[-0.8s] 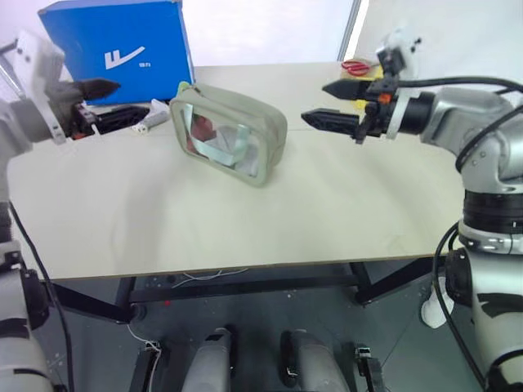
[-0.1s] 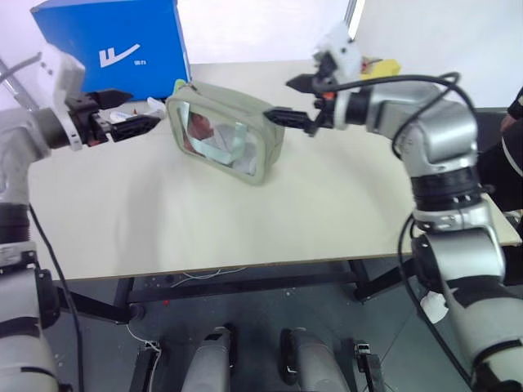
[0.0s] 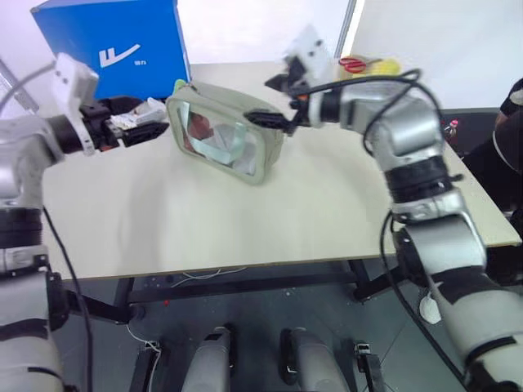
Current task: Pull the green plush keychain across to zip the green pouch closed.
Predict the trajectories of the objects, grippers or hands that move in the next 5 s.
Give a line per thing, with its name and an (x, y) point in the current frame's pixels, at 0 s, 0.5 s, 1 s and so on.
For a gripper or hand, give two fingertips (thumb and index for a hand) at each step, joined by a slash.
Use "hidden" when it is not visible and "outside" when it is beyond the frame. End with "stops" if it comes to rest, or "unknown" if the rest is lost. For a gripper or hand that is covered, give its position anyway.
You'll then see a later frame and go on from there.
green pouch with clear window: (226, 131) (228, 132) (243, 140) (258, 149) (270, 152) (262, 153) (244, 160) stops
green plush keychain: (180, 87) (182, 87) (193, 99) (203, 111) (213, 114) (204, 118) (176, 141) stops
left gripper: (142, 101)/(170, 125) (153, 114)/(180, 137) (155, 116)/(182, 139) (156, 118)/(183, 141) (162, 120)/(189, 142) (154, 119)/(182, 141) (142, 114)/(171, 136) (131, 119)/(160, 139) (132, 117)/(161, 136) (152, 128)/(176, 145) (169, 135)/(177, 141)
right gripper: (264, 83)/(244, 115) (240, 114)/(227, 134) (259, 116)/(248, 139) (277, 119)/(269, 145) (262, 118)/(255, 146) (259, 134)/(255, 144) (244, 144)/(241, 153) (282, 135)/(278, 154) (291, 142)/(287, 155) (286, 150)/(283, 159) (285, 147)/(282, 155)
human hand: (499, 122)/(496, 128) (443, 107)/(442, 114) (464, 122)/(465, 132) (484, 138)/(488, 149) (482, 133)/(486, 144) (444, 117)/(448, 125) (480, 132)/(485, 143) (499, 131)/(505, 141) (483, 124)/(487, 132) (459, 113)/(462, 121) (485, 128)/(489, 137)

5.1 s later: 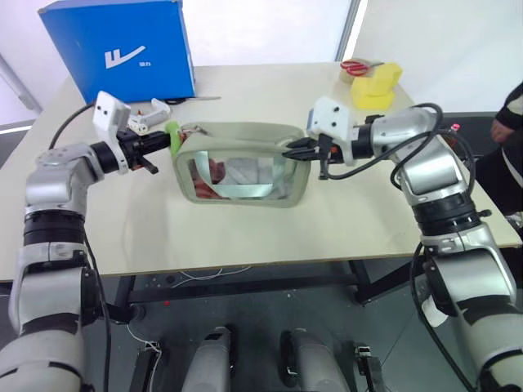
green plush keychain: (172, 138) (192, 130) (212, 122) (205, 122) (199, 125) (198, 124) (198, 124) (206, 122) (252, 113) (298, 104) (333, 103)
left gripper: (172, 136)/(176, 140) (183, 116)/(194, 127) (195, 96)/(212, 115) (178, 110)/(201, 135) (172, 140)/(191, 164) (179, 146)/(192, 159) (184, 149)/(190, 156) stops
right gripper: (285, 146)/(282, 154) (285, 142)/(282, 150) (285, 137)/(281, 145) (282, 138)/(278, 146) (280, 138)/(276, 146) (256, 130)/(253, 146) (227, 119)/(223, 146) (214, 117)/(209, 147) (256, 111)/(251, 131) (297, 104)/(293, 114) (327, 113)/(324, 117)
human hand: (493, 132)/(497, 142) (470, 128)/(475, 138) (448, 123)/(454, 134) (457, 133)/(463, 144) (486, 145)/(494, 158) (478, 134)/(485, 146) (465, 125)/(470, 135) (462, 121)/(466, 131) (461, 117)/(465, 127) (460, 114)/(464, 122) (465, 116)/(469, 124)

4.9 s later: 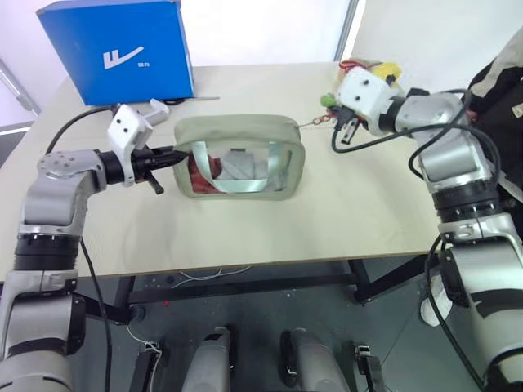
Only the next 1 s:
right gripper: (330, 106)/(327, 110) (317, 139)/(314, 144) (303, 172)/(301, 177)
human hand: (464, 115)/(468, 122) (469, 121)/(471, 131) (473, 128)/(474, 139)

